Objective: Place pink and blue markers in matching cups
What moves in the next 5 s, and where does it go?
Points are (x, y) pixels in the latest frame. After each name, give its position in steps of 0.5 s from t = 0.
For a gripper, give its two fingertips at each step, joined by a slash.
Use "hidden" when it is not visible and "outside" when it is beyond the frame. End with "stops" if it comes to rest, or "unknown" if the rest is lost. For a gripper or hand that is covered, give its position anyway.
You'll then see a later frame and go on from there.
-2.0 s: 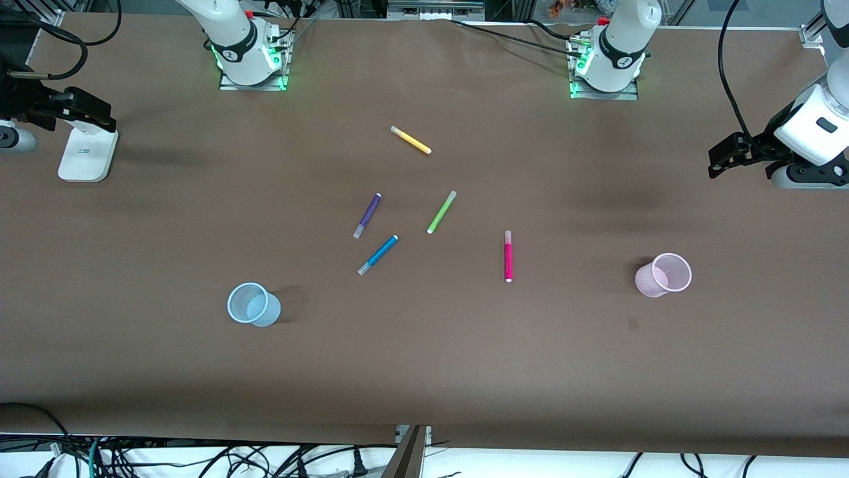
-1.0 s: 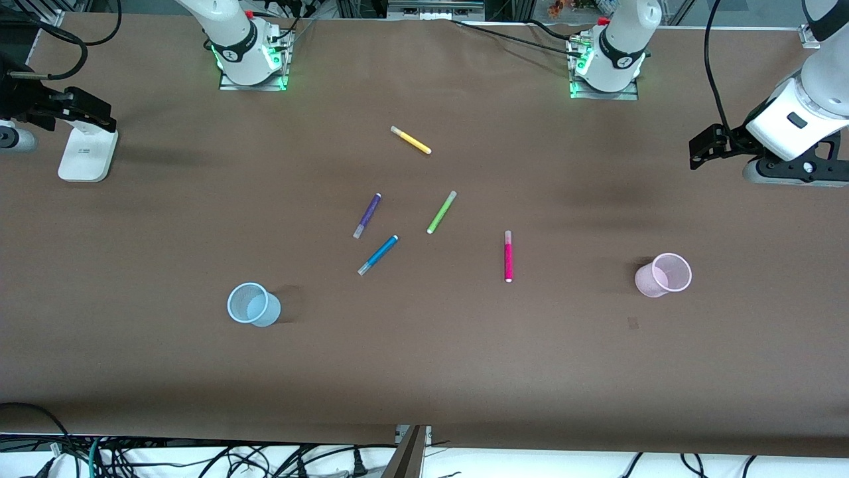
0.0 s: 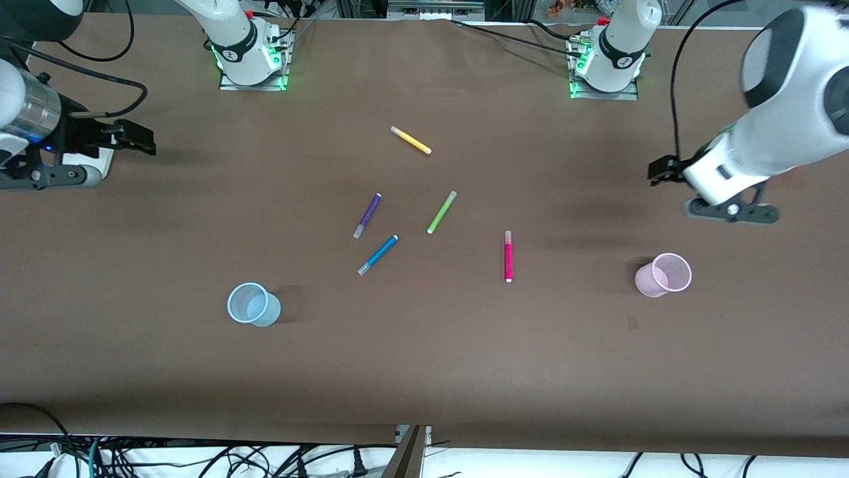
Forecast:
blue marker: (378, 255) (378, 255) (378, 255) (378, 255) (378, 255) (378, 255) (378, 256) (379, 259) (341, 254) (286, 251) (251, 265)
robot's left gripper: (654, 181)/(702, 187) (605, 209)/(648, 218) (543, 223)/(581, 230) (519, 234)/(554, 242) (496, 232)/(529, 239) (498, 236)/(532, 243) (498, 244)/(531, 250) (491, 256)/(523, 262) (499, 238)/(527, 244) (500, 239)/(517, 243) (508, 241)/(514, 243)
robot's right gripper: (99, 154)/(152, 151) (161, 184)/(209, 188) (229, 215)/(269, 230) (299, 234)/(331, 255) (340, 245)/(366, 268) (359, 250)/(383, 270) (367, 255)/(384, 270) (374, 263)/(378, 266) (346, 260)/(351, 264) (275, 259)/(279, 264) (245, 270)/(247, 274)

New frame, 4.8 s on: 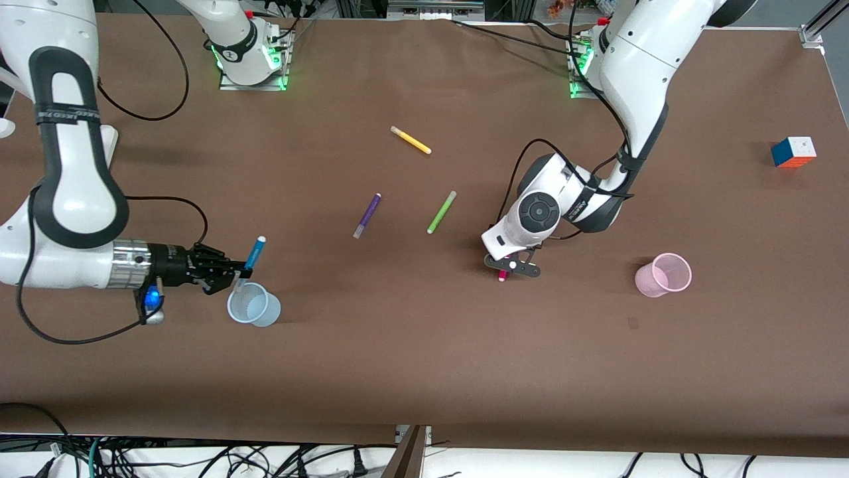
blue marker: (251, 262) (253, 272) (252, 280) (252, 283) (252, 285) (252, 298) (253, 307) stops
pink marker: (504, 256) (532, 254) hidden (670, 274) (690, 276) hidden hidden hidden (667, 275) stops
robot's left gripper: (506, 241)/(512, 243) (530, 235)/(536, 237) (602, 240)/(609, 244) (668, 251)/(674, 257) (710, 262)/(715, 268) (731, 267)/(737, 274) (726, 257)/(729, 265) (710, 256)/(713, 264) (704, 243)/(718, 277) (685, 237)/(712, 273) (659, 232)/(700, 259)
robot's right gripper: (248, 268)/(250, 272) (253, 276)/(255, 281) (251, 286)/(252, 291) (250, 288)/(251, 292) (250, 288)/(251, 293) (244, 285)/(247, 302) (239, 286)/(243, 305) (219, 282)/(229, 304) (191, 274)/(215, 293) (176, 271)/(213, 282) (154, 261)/(198, 268)

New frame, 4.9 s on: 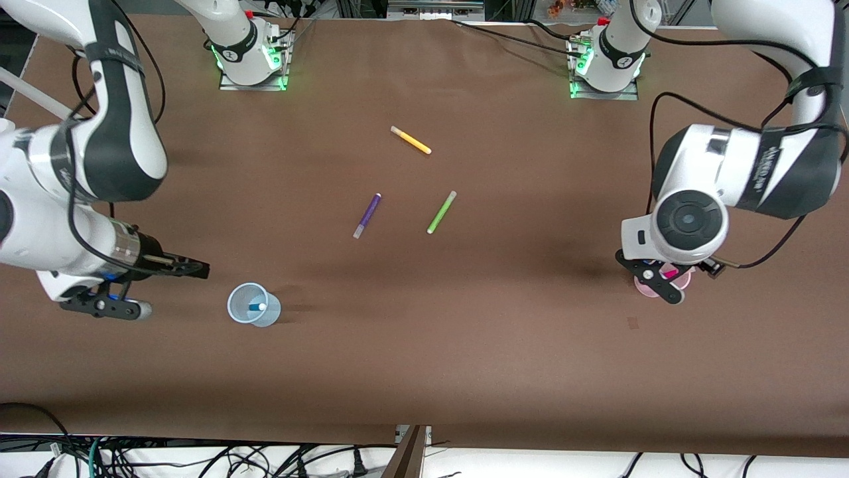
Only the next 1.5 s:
robot's left gripper: (663, 234)/(702, 264) (657, 215)/(709, 231) (694, 185)/(750, 186) (722, 169)/(777, 165)
robot's right gripper: (161, 266)/(204, 274) (131, 233)/(178, 241) (121, 203)/(170, 211) (102, 178)/(155, 187)

